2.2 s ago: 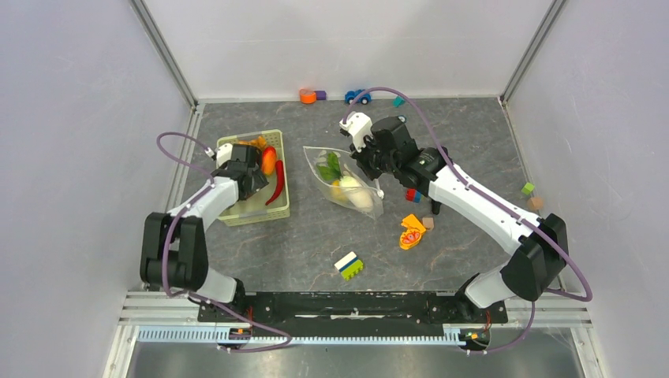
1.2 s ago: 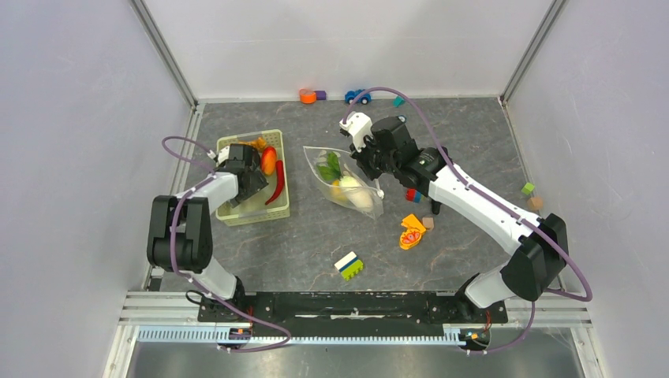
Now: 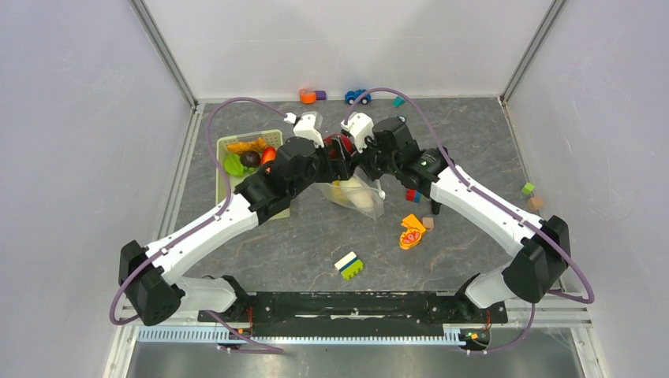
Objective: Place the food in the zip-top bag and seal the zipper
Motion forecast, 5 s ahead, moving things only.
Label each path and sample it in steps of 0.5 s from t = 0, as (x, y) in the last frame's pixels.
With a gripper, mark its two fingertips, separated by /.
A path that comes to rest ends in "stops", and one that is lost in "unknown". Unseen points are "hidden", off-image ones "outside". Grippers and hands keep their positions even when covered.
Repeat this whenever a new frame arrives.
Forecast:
red toy apple: (339, 147) (339, 154) (345, 199) (345, 199) (345, 199) (346, 201) (350, 203) stops
red-orange toy mango: (269, 160) (269, 160) (269, 160) (269, 160) (269, 160) (269, 160) (269, 160) (269, 160) (269, 160) (268, 157) (292, 159)
robot's left gripper: (334, 161)/(357, 160) (330, 162)/(357, 161) (329, 163)/(357, 163) (305, 157)/(335, 154) (252, 143)/(279, 139) (254, 162)/(277, 159) (258, 158)/(277, 155) (260, 158)/(275, 155) (263, 160)/(274, 157) (262, 163)/(273, 161) (270, 143)/(280, 143)

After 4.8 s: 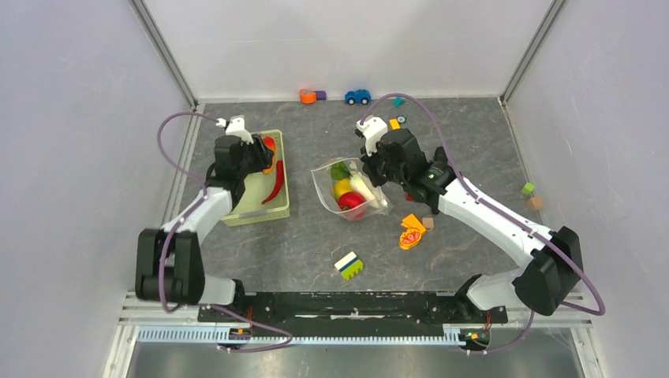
clear zip-top bag: (350, 188) (352, 193) (356, 202) stops
red-orange toy mango: (268, 155) (322, 164) (333, 200) (348, 201) (353, 201) (355, 208) (357, 217) (362, 218) stops
robot's left gripper: (261, 154)/(272, 152) (312, 153)/(319, 162) (334, 189)/(334, 206) (347, 195)/(344, 210) (353, 197)/(351, 211) (349, 184)/(349, 214) (331, 151)/(345, 181) (276, 116)/(308, 118) (248, 143)/(274, 135) (233, 156)/(258, 147) (239, 162)/(261, 154)

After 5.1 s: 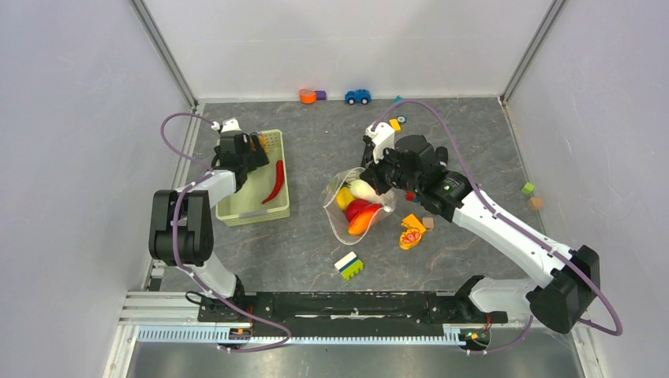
dark purple round fruit: hidden hidden hidden (257, 158) (275, 137) (339, 173) (348, 194) (343, 206) (342, 212) stops
robot's left gripper: (241, 163)/(263, 155) (243, 157)/(263, 148) (250, 161)/(264, 154) (250, 161)/(265, 155) (269, 136)/(283, 135) (336, 166)/(344, 183) (346, 191)/(350, 209) (345, 190)/(350, 210) (339, 181)/(350, 206) (299, 143)/(326, 156) (257, 151)/(283, 151)

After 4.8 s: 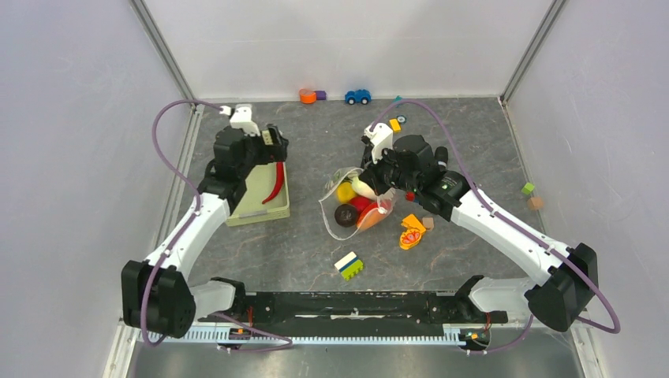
red chili pepper: (276, 183) (276, 183) (276, 183) (276, 183) (277, 183) (275, 182) (273, 178) (279, 159) (325, 171) (359, 208) (362, 207)
robot's left gripper: (262, 142)/(289, 141) (248, 165)/(273, 163) (256, 167)/(276, 164) (263, 174)/(280, 171) (271, 177)/(287, 176) (275, 180)/(281, 179) (276, 177)/(276, 177) (269, 156)/(270, 156) (328, 180)/(328, 180) (358, 217)/(358, 217) (357, 212)/(357, 212)

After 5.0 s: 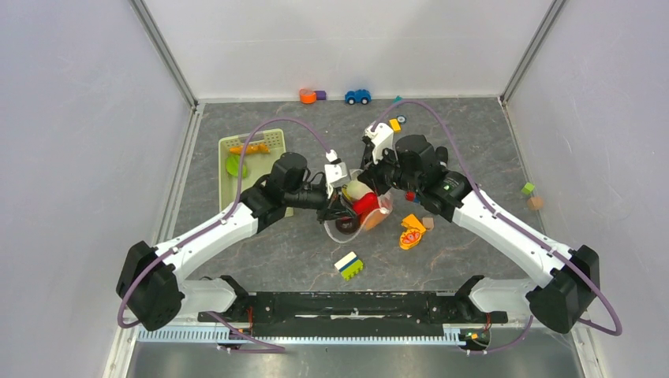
light green plastic basket: (256, 178) (256, 178) (256, 178) (256, 178) (256, 178) (252, 178) (243, 179) stops
green toy starfruit: (236, 166) (236, 166) (236, 166) (236, 166) hidden hidden hidden hidden hidden hidden (249, 144)
orange lumpy toy food: (249, 149) (249, 149) (249, 149) (249, 149) (249, 149) (247, 150) (244, 152) (244, 152) (244, 153) (245, 153) (246, 165)
robot's left gripper: (356, 212)/(356, 212) (345, 198)/(355, 220) (334, 178)/(351, 200) (256, 150)/(284, 145) (234, 177)/(257, 164) (228, 177)/(250, 162) (228, 177)/(246, 163) (230, 176)/(245, 163) (232, 176)/(245, 166) (237, 174)/(248, 166) (254, 157)/(265, 151)

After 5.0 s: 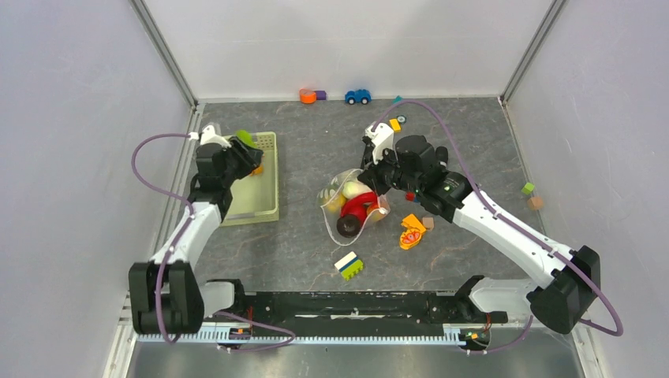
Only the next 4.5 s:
green toy starfruit: (246, 143) (324, 166) (359, 209) stops
robot's left gripper: (252, 158)/(262, 151) (324, 177)/(331, 187) (353, 219)/(358, 231) (341, 213)/(348, 223) (332, 208)/(349, 230) (292, 170)/(322, 178) (245, 163)/(272, 156) (239, 174)/(260, 161) (245, 168)/(264, 155) (250, 166)/(261, 158)

